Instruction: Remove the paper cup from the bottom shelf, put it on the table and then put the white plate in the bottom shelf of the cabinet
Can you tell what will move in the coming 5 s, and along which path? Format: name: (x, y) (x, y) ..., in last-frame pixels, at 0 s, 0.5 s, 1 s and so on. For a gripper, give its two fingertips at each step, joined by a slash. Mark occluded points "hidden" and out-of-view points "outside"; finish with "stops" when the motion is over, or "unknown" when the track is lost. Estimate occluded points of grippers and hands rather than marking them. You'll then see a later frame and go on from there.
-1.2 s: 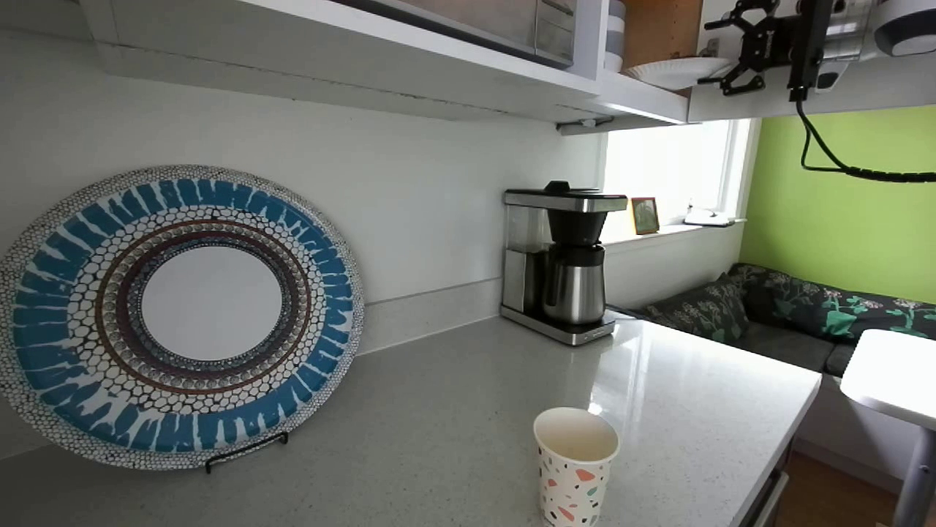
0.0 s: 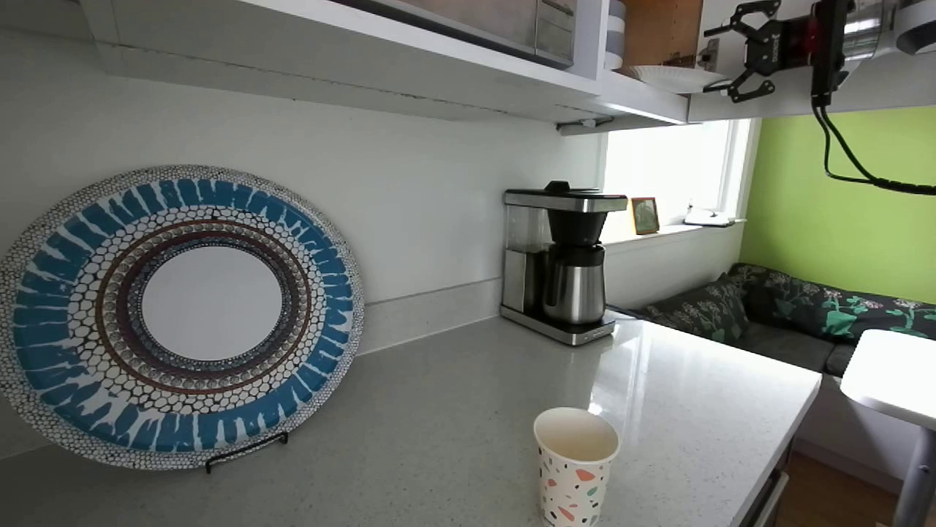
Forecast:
gripper: (703, 90)/(703, 38) (715, 90)/(715, 37) (713, 83)/(715, 28) (700, 66)/(701, 10) (690, 89)/(685, 37) (689, 87)/(684, 35) (697, 74)/(695, 20) (699, 85)/(695, 31) (716, 86)/(711, 36) (760, 62)/(758, 19) (803, 34)/(805, 2)

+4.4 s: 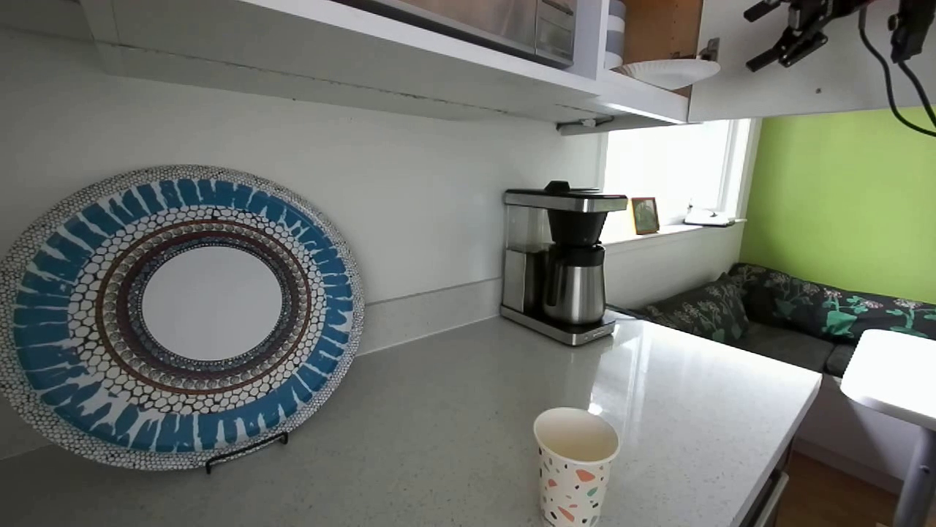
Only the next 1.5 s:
gripper: (750, 68)/(747, 23) (797, 39)/(799, 5) (815, 22)/outside (815, 22)/outside

